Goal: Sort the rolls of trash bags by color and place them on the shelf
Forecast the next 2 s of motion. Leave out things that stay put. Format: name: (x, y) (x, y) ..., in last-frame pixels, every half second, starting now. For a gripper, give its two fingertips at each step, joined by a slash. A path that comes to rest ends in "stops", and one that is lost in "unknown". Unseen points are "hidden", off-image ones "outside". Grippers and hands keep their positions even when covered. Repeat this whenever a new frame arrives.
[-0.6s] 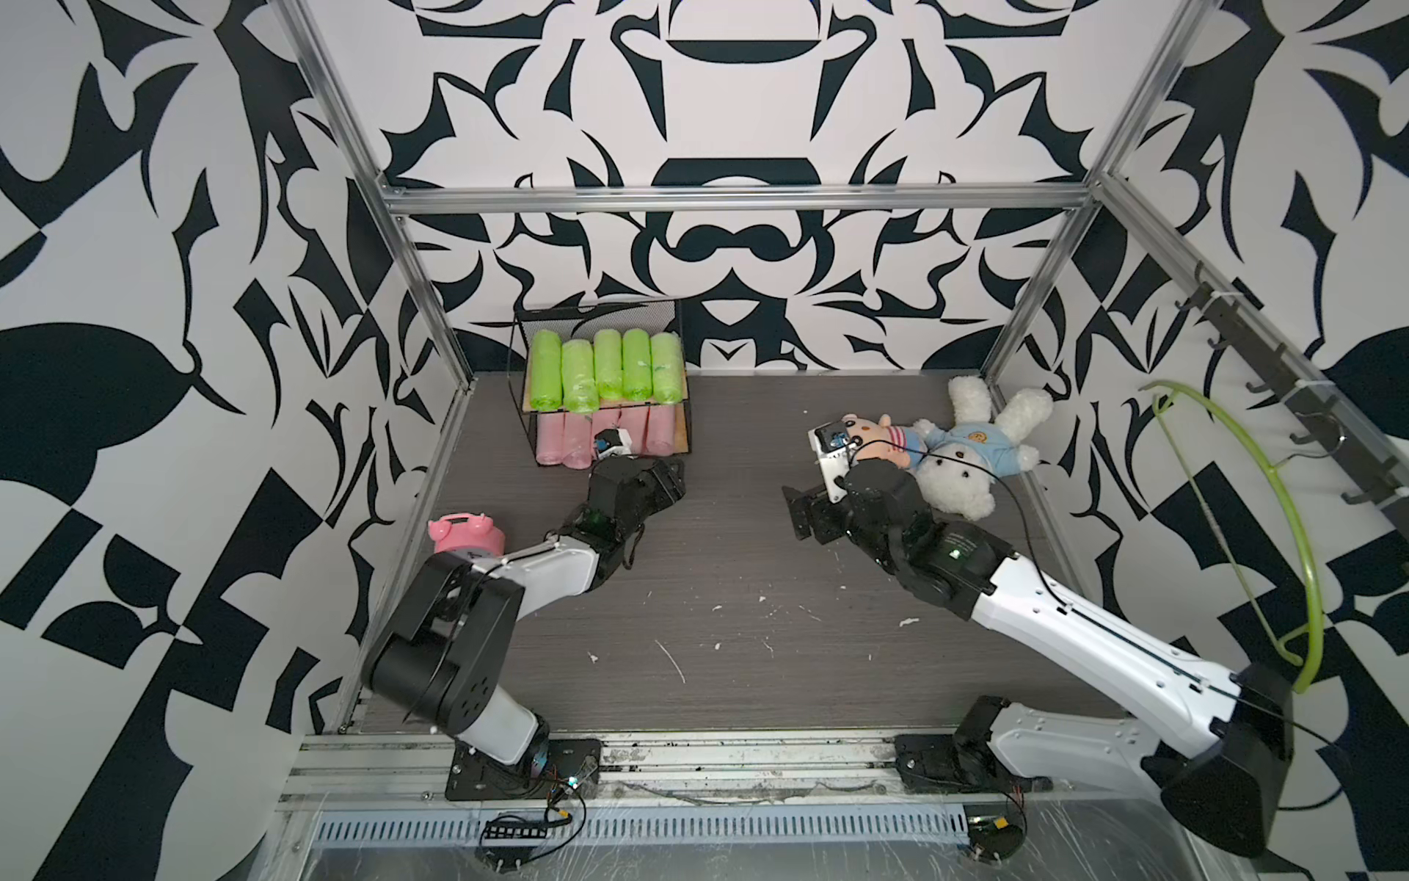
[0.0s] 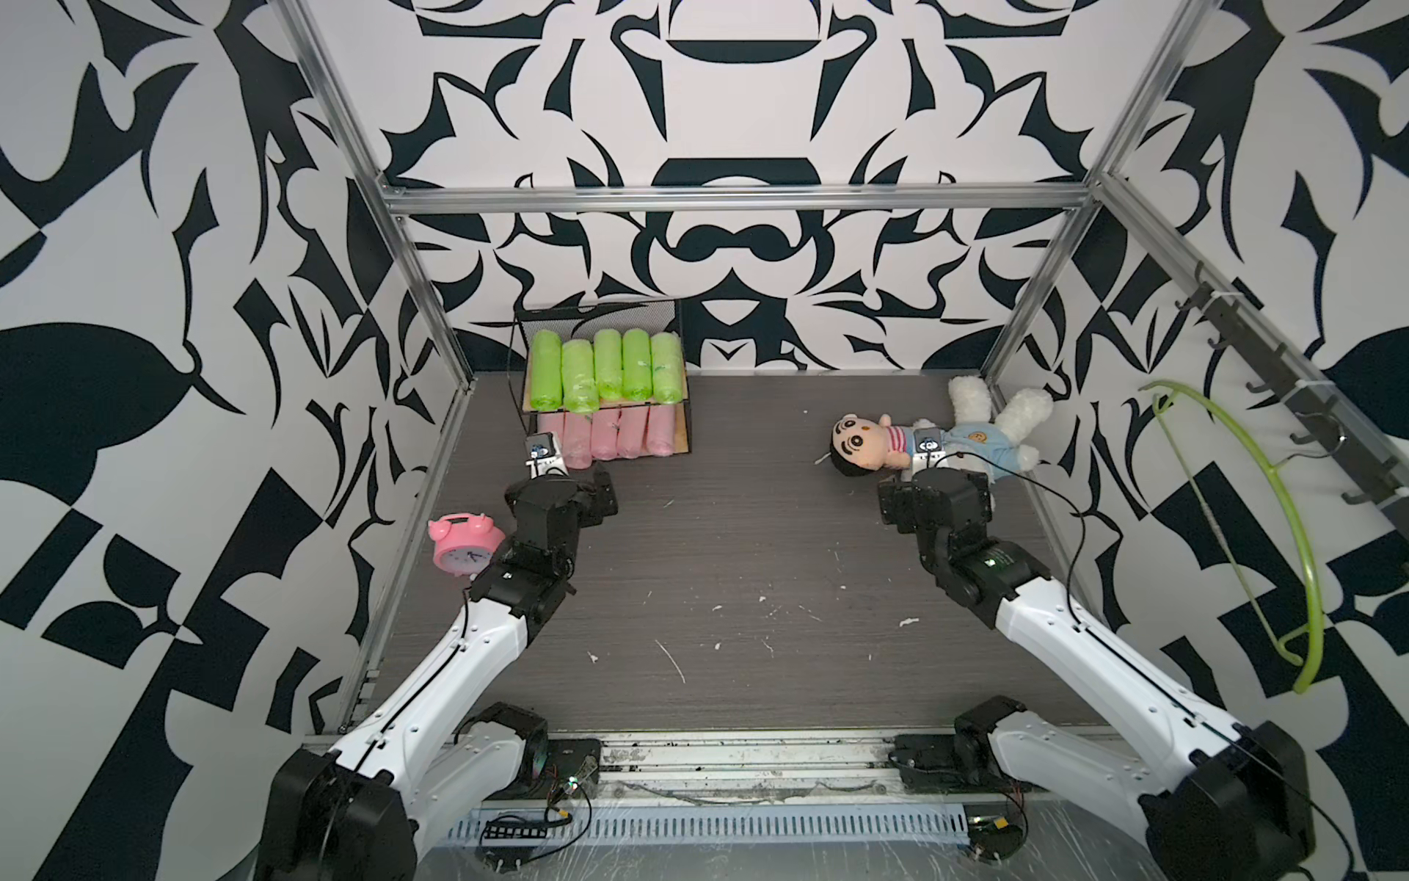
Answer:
left gripper: (614, 504)/(605, 471) (592, 531)/(586, 502) stops
right gripper: (883, 482)/(885, 515) (883, 513)/(885, 542) stops

